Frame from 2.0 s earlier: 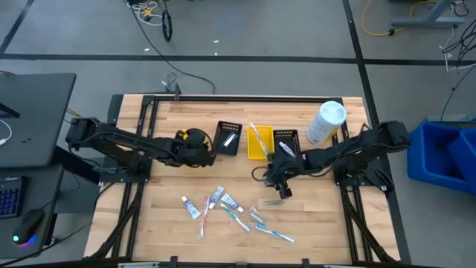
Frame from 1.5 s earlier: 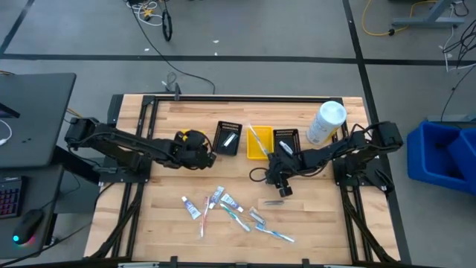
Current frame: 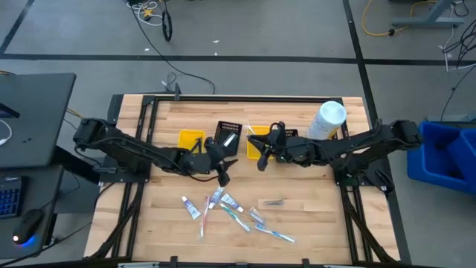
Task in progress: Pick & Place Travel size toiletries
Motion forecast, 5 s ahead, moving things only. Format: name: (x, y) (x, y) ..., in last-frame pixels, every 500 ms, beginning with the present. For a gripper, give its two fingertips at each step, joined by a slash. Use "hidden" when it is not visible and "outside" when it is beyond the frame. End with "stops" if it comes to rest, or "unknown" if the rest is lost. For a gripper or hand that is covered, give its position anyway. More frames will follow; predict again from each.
silver nail clipper: (246, 137) (241, 140) (238, 145) (238, 145) (238, 145) (234, 141) stops
robot's left gripper: (235, 153)/(238, 159) (242, 146)/(246, 153) (243, 146)/(247, 153) (243, 143)/(245, 147) (243, 144)/(245, 146) (231, 140)/(233, 142) (230, 145)/(232, 146) (229, 141)/(232, 144) (228, 138)/(232, 142) (232, 147)/(235, 152) (232, 159)/(234, 166)
robot's right gripper: (249, 139)/(250, 137) (243, 142)/(244, 140) (237, 144)/(238, 142) (236, 143)/(237, 141) (236, 143)/(238, 140) (246, 134)/(254, 128) (245, 142)/(253, 133) (247, 137)/(254, 129) (243, 145)/(248, 137) (241, 168)/(242, 158) (257, 214)/(255, 206)

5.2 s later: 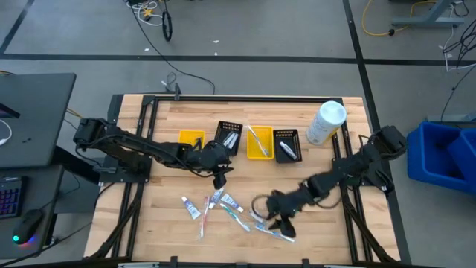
blue toothbrush: (275, 234) (275, 234) (274, 233) (271, 213) (266, 180) (263, 152) (262, 131) (257, 135) (255, 137) stops
robot's right gripper: (269, 229)/(267, 221) (272, 237)/(272, 229) (270, 234)/(271, 229) (270, 230)/(270, 229) (258, 199)/(259, 197) (267, 136)/(268, 136) (258, 129)/(259, 129) (253, 134)/(254, 133) (251, 137)/(254, 134) (248, 142)/(254, 134) (248, 181)/(249, 172)

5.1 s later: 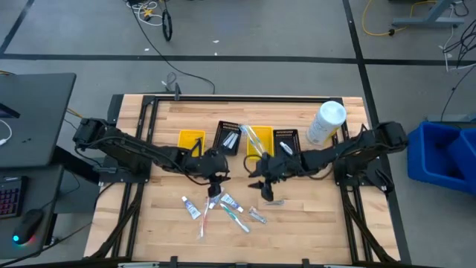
small toothpaste tube: (231, 203) (231, 203) (231, 203) (233, 200) (234, 199) (258, 176) (276, 160) (293, 143) hidden hidden hidden
robot's right gripper: (249, 186)/(249, 178) (243, 202)/(244, 191) (233, 207)/(234, 196) (236, 206)/(238, 199) (238, 204)/(239, 199) (260, 179)/(262, 175) (289, 149)/(293, 146) (292, 147)/(296, 144) (280, 147)/(288, 141) (271, 145)/(278, 139) (260, 153)/(263, 147)

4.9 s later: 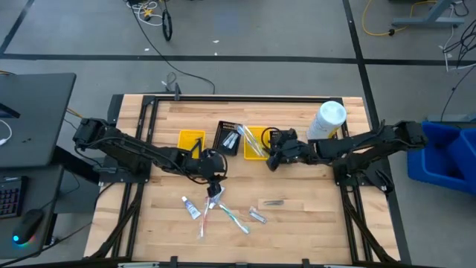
silver nail clipper: (274, 203) (274, 203) (274, 203) (274, 203) (268, 198) (261, 193) (254, 188) (248, 185) (244, 181) (239, 179) (235, 176)
robot's left gripper: (225, 171)/(227, 178) (224, 179)/(225, 185) (224, 179)/(225, 186) (224, 178)/(225, 185) (224, 178)/(225, 185) (225, 176)/(226, 183) (232, 174)/(232, 181) (234, 178)/(233, 185) (235, 177)/(234, 185) (235, 178)/(235, 182) (232, 176)/(232, 178)
robot's right gripper: (263, 148)/(268, 142) (257, 171)/(260, 162) (270, 205)/(270, 196) (281, 208)/(280, 200) (281, 206)/(280, 198) (273, 199)/(272, 195) (249, 190)/(248, 186) (246, 185)/(246, 181) (244, 183)/(244, 179) (243, 180)/(243, 176) (247, 179)/(247, 170)

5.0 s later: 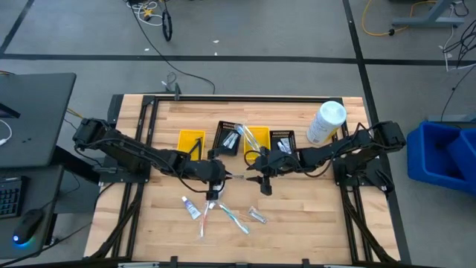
silver nail clipper: (235, 176) (230, 160) (228, 144) (227, 137) stops
green toothbrush: (234, 219) (234, 219) (234, 219) (234, 219) (234, 219) (234, 219) (234, 219) (234, 219) (236, 214) (236, 204) (237, 188)
plastic-wrapped nail clipper: (257, 216) (257, 216) (257, 216) (257, 216) (257, 216) (257, 216) (257, 216) (257, 216) (258, 214) (262, 207) (267, 199)
robot's left gripper: (232, 176)/(232, 178) (224, 146)/(225, 147) (224, 134)/(225, 136) (225, 136)/(229, 140) (231, 139)/(235, 144) (239, 172)/(239, 179) (234, 196)/(232, 204) (231, 204)/(228, 213) (229, 204)/(227, 212) (229, 202)/(229, 203) (235, 181)/(234, 183)

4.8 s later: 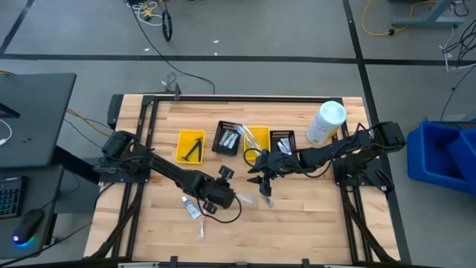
green toothbrush: (235, 195) (238, 182) (241, 179) (242, 177) (243, 176) (245, 163) (248, 149) (250, 136) stops
robot's left gripper: (229, 188)/(229, 190) (240, 175)/(240, 177) (242, 174)/(241, 176) (242, 171)/(241, 176) (241, 170)/(240, 177) (226, 161)/(225, 168) (221, 165)/(221, 172) (222, 166)/(223, 173) (222, 166)/(222, 173) (222, 166)/(222, 173) (222, 171)/(222, 177)
robot's right gripper: (248, 181)/(248, 173) (248, 185)/(249, 175) (249, 181)/(249, 179) (250, 181)/(250, 180) (252, 180)/(252, 179) (249, 173)/(249, 172) (252, 138)/(253, 137) (253, 140)/(254, 139) (251, 144)/(254, 141) (248, 144)/(254, 138) (243, 160)/(247, 154)

